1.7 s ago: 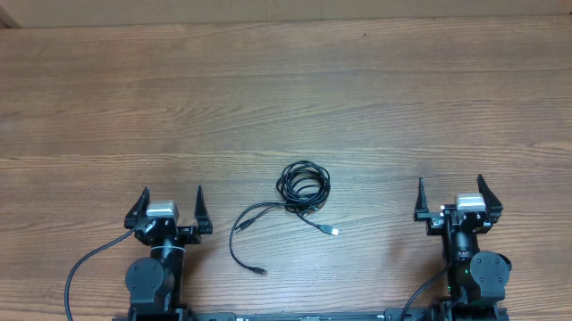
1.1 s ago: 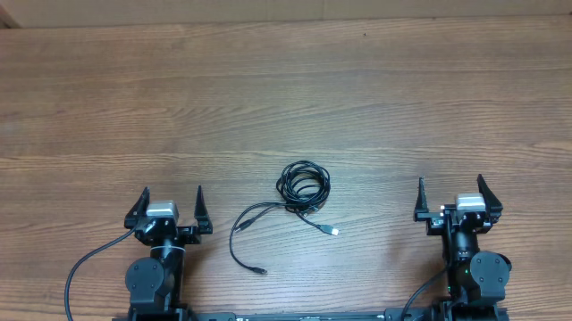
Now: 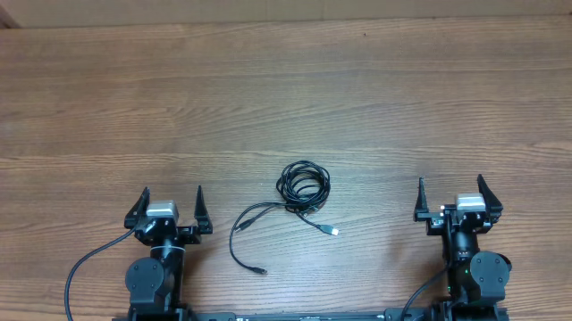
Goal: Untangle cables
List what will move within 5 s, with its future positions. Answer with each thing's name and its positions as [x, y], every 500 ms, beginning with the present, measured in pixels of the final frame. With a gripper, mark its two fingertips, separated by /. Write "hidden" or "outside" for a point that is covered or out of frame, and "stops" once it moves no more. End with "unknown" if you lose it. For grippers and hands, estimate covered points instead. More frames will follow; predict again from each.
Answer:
robot's left gripper: [150, 189]/[198, 188] [150, 189]/[198, 188] [150, 189]/[198, 188] [150, 189]/[198, 188] [150, 189]/[198, 188] [126, 172]/[191, 183] outside/[105, 126] [176, 29]/[223, 38] [182, 56]/[228, 63] [181, 72]/[228, 80] [190, 88]/[233, 93]
robot's right gripper: [423, 180]/[476, 176] [423, 180]/[476, 176] [413, 179]/[469, 163] [511, 81]/outside outside [407, 18]/[454, 17] [420, 34]/[473, 34] [426, 25]/[480, 25] [407, 49]/[456, 52] [332, 145]/[369, 136] [315, 170]/[345, 149]

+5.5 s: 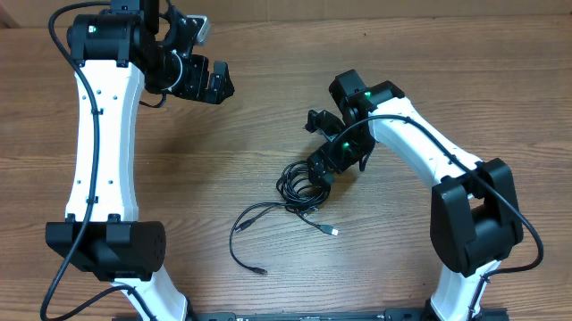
short black USB cable: [304, 192] [304, 192] [303, 192] [305, 187] [331, 146] [342, 111] [356, 123] [366, 137] [362, 139] [364, 145] [344, 127]
black cable with silver plug: [282, 207] [282, 207] [280, 208] [280, 206] [302, 176] [309, 152] [322, 156] [330, 161] [326, 159] [330, 163] [311, 154]
thin black cable: [295, 194] [295, 194] [294, 195] [295, 191] [319, 155] [336, 120] [354, 122] [365, 127] [363, 127] [366, 132] [355, 119]
robot's left gripper: [190, 85]/[233, 91] [190, 85]/[233, 90] [190, 85]/[233, 90] [190, 84]/[233, 89] [190, 78]/[233, 81] [200, 76]/[241, 76] [246, 95]/[284, 103] [344, 100]/[368, 132] [336, 91]/[362, 123] [339, 113]/[356, 131] [334, 127]/[334, 127]
robot's right gripper: [314, 180]/[340, 159] [305, 181]/[331, 160] [314, 177]/[319, 173] [315, 174]/[315, 174] [335, 100]/[335, 100] [354, 17]/[354, 17] outside [382, 9]/[382, 9] [382, 17]/[382, 17] stops

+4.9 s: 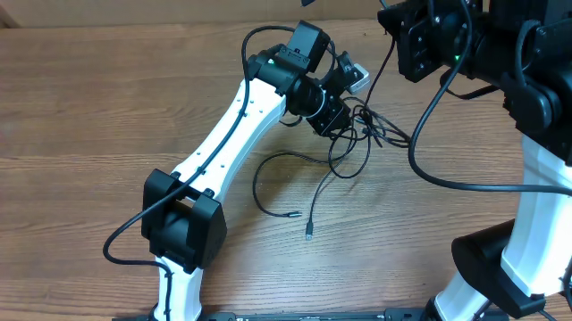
short black USB cable: [361, 132] [267, 103] [161, 78] [151, 103] [148, 109] [159, 116] [159, 115] [166, 118] [180, 134] [204, 171] [209, 84]
black cable with silver plug: [326, 157] [254, 142] [221, 132] [293, 180] [302, 193] stops
thin black cable: [365, 127] [320, 90] [315, 75] [390, 123] [373, 137] [365, 149] stops
robot's left gripper: [346, 124]/[346, 124] [227, 74]/[227, 74] [89, 64]/[89, 64] [81, 66]/[81, 66] [94, 65]/[94, 65] [95, 63]/[96, 63] [93, 63]/[93, 63] [112, 63]/[112, 63] [121, 66]/[121, 66] [98, 85]/[150, 62] [94, 122]/[149, 102]
robot's right gripper: [383, 17]/[383, 17] [402, 17]/[403, 17] outside outside [496, 69]/[500, 70] [429, 56]/[463, 61] [275, 128]/[293, 103] [218, 184]/[228, 148] [221, 166]/[221, 166] [229, 157]/[229, 157] [231, 42]/[231, 42]

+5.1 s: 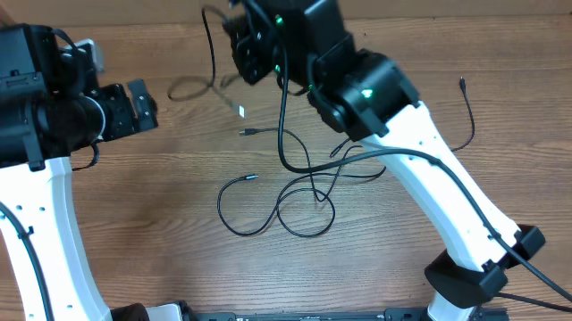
short black USB cable: [210, 67] [217, 65] [218, 74] [217, 73] [228, 76] hidden hidden [9, 139] [34, 96] [45, 105] [52, 110]
robot's left gripper: [105, 124]/[159, 108] [174, 89]/[210, 116] [182, 68]/[214, 104] [230, 78]/[233, 83] [213, 62]/[213, 62] [98, 19]/[98, 19] outside outside [21, 58]/[21, 58] outside/[21, 69] [80, 92]/[113, 73]
robot's right gripper: [229, 21]/[229, 21] [225, 9]/[225, 9] [203, 28]/[203, 28] [197, 23]/[197, 23] [223, 25]/[275, 3] [322, 36]/[378, 28] [310, 85]/[356, 77] [278, 113]/[322, 102] [254, 149]/[296, 130] [256, 151]/[297, 132] [286, 131]/[332, 126]

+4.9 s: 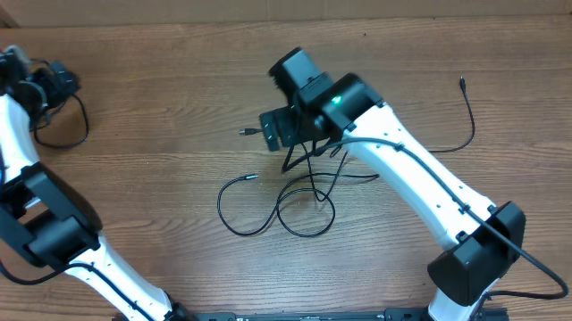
black cable with silver plug: [302, 193] [302, 193] [302, 193] [301, 190] [312, 149] [328, 93] [319, 73] [299, 74] [283, 81] [267, 89] [244, 83]
robot's left gripper: [54, 100]/[85, 76] [120, 32]/[167, 33] [114, 32]/[169, 38] [115, 33]/[170, 39] [138, 48]/[188, 57] [171, 59]/[211, 81] [217, 47]/[236, 93] [275, 54]/[280, 101] [278, 48]/[282, 97] [283, 63]/[284, 80] [285, 69]/[285, 69]
robot's right gripper: [273, 133]/[318, 122] [298, 162]/[341, 173] [261, 181]/[297, 208] [271, 188]/[279, 196] [286, 138]/[286, 138] [315, 41]/[315, 41] [299, 15]/[299, 15] [273, 18]/[273, 18] [259, 26]/[259, 26] [255, 28]/[255, 28] [245, 36]/[269, 32]

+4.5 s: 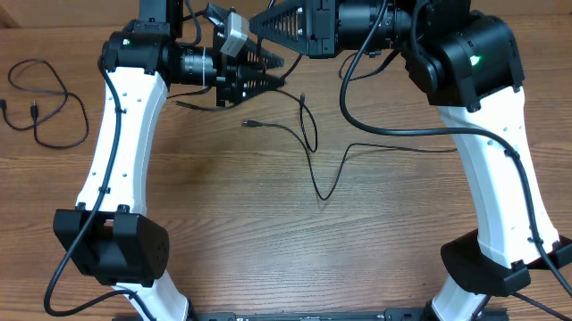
black cable with silver plug: [265, 89] [242, 82] [219, 76] [147, 82] [84, 122] [71, 185] [65, 232] [34, 235] [37, 238] [43, 236] [40, 229]
robot's left gripper: [284, 66]/[284, 76] [285, 69]/[285, 69] [227, 50]/[227, 50] [130, 36]/[130, 36] [73, 42]/[73, 42] outside outside outside outside [25, 208]/[25, 208] [18, 214]/[33, 175]
robot's right gripper: [255, 28]/[255, 28] [245, 36]/[271, 32] [288, 13]/[325, 21] [325, 34]/[373, 47] [325, 75]/[369, 87] [325, 90]/[369, 100] [329, 104]/[374, 112] [329, 105]/[374, 113] stops

